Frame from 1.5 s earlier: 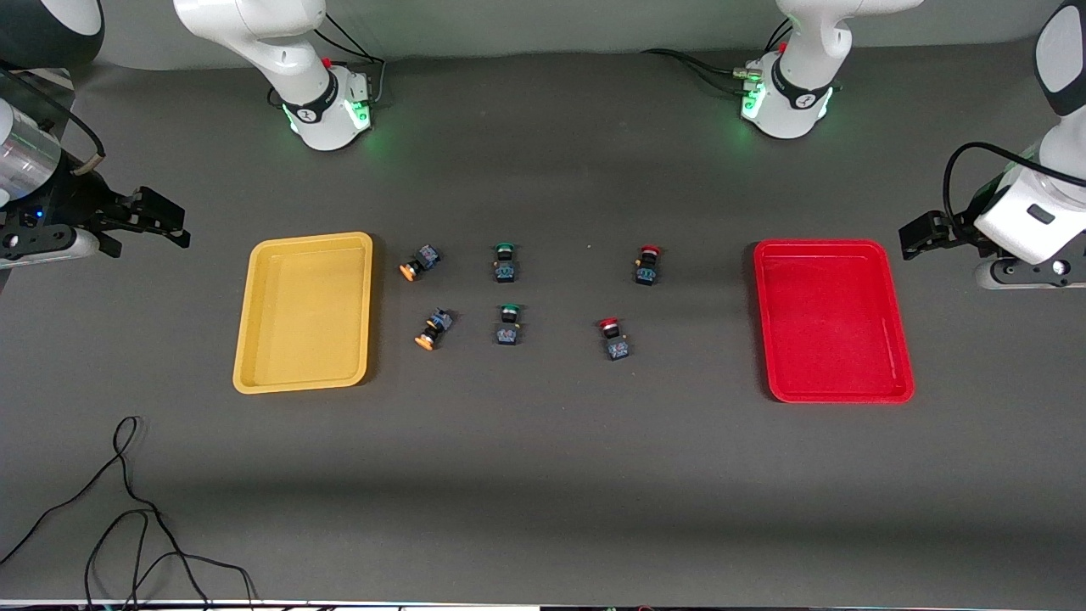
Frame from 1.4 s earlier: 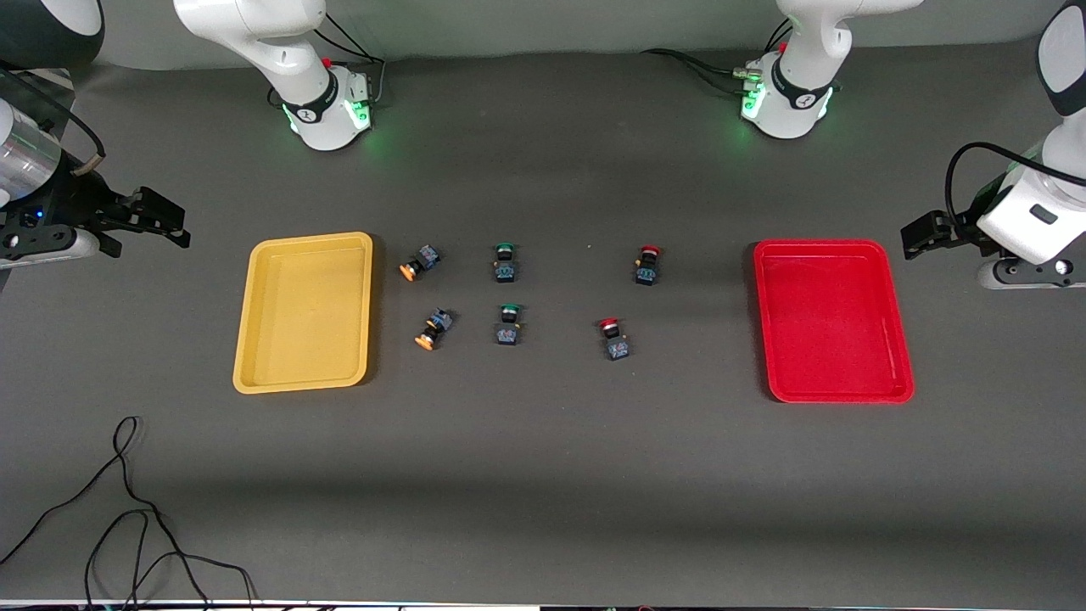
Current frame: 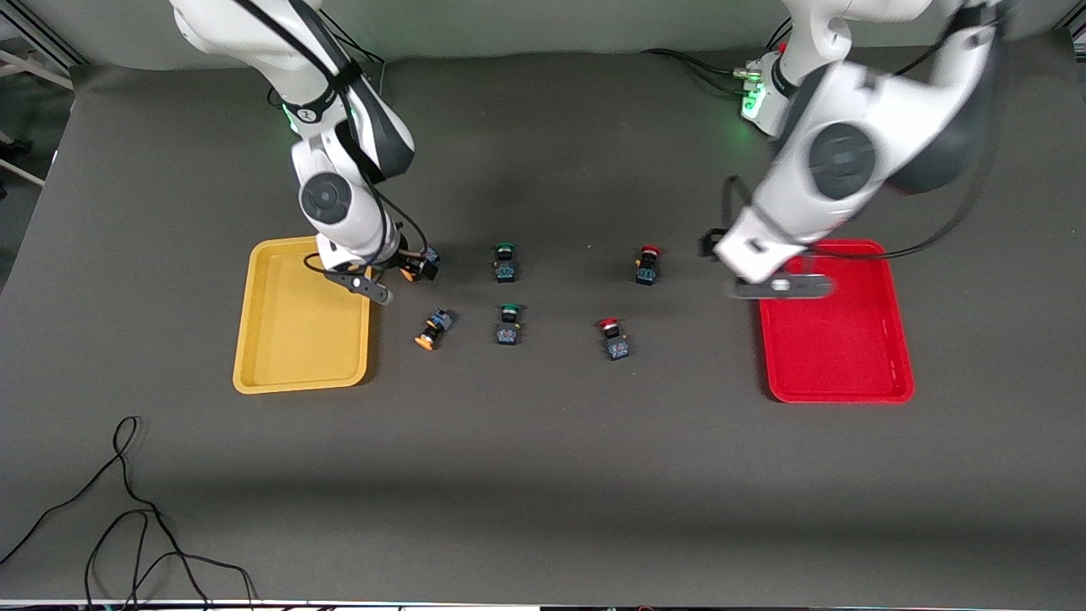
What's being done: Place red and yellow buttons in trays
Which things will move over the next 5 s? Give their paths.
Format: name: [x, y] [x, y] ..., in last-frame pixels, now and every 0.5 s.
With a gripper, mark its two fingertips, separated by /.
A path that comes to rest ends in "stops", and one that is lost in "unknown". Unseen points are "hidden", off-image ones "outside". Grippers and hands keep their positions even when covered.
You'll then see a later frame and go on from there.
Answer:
yellow push button: [419, 261] [419, 261] [418, 261] [375, 267] [318, 274] [305, 282] [310, 285] [310, 285] [310, 285] [310, 285] hidden
yellow push button: [434, 329] [434, 329] [434, 329] [434, 329] [434, 329] [434, 329] [434, 329] [434, 329] [435, 333] [420, 338] [346, 330]
red push button: [646, 265] hidden hidden hidden hidden [842, 248] [842, 260] [816, 272] [806, 277] hidden [806, 277]
robot's left gripper: [714, 258]/[771, 256] [644, 263]/[691, 264] [624, 276]/[662, 277] [629, 280]/[648, 281] [645, 265]/[668, 263] [771, 264]/[799, 260] [836, 295]/[860, 292] [801, 290]/[822, 288] [801, 285]/[850, 281] [711, 318]/[767, 312] [603, 359]/[648, 345]
robot's right gripper: [389, 259]/[427, 275] [400, 257]/[433, 276] [411, 264]/[425, 271] [362, 266]/[377, 275] [290, 277]/[304, 284] [287, 282]/[312, 295] [304, 300]/[343, 315] [424, 312]/[462, 325] [428, 327]/[451, 336] [425, 333]/[438, 338] [327, 333]/[340, 337]

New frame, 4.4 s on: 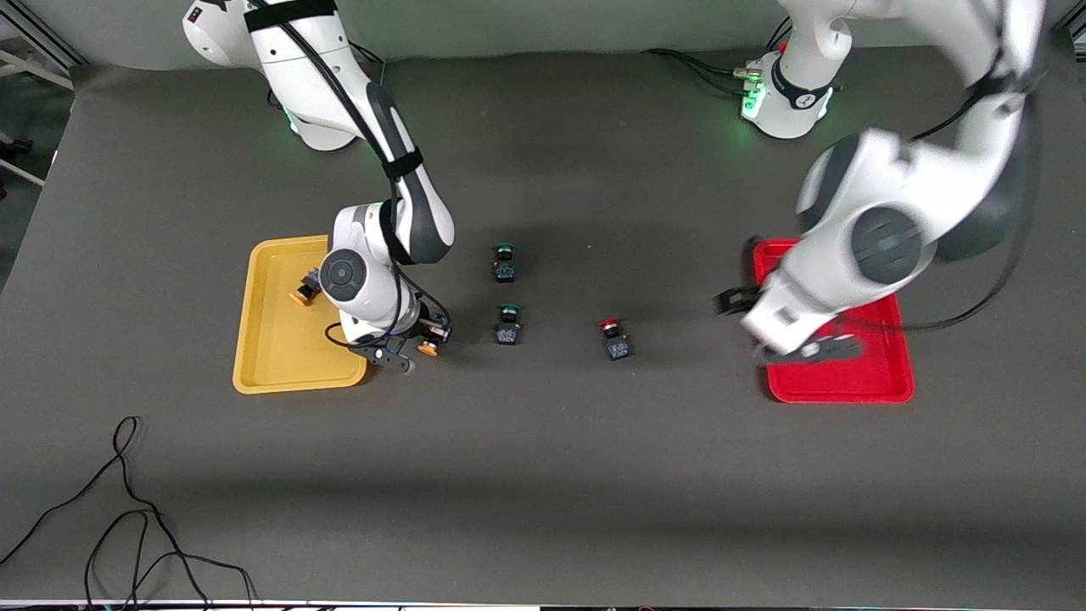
yellow push button: [431, 339] [352, 331] [311, 328] [322, 331] stops
red push button: [614, 339] [614, 339] hidden hidden [701, 331] [862, 330] [889, 330] [868, 331] [848, 332] stops
robot's left gripper: [734, 309]/[791, 303] [607, 358]/[653, 344] [595, 359]/[636, 347] [607, 354]/[626, 349] [695, 337]/[717, 332] [890, 339]/[914, 338] [843, 340]/[863, 340] [838, 340]/[872, 340] [908, 323]/[973, 323] [921, 311]/[996, 313] [915, 265]/[990, 265]
robot's right gripper: [427, 332]/[440, 338] [339, 334]/[353, 339] [305, 330]/[317, 334] [299, 339]/[331, 348] [247, 335]/[289, 340] [210, 298]/[261, 302] [164, 246]/[221, 243] [148, 210]/[206, 206] [139, 214]/[201, 210] [129, 214]/[191, 211] [141, 229]/[201, 227]

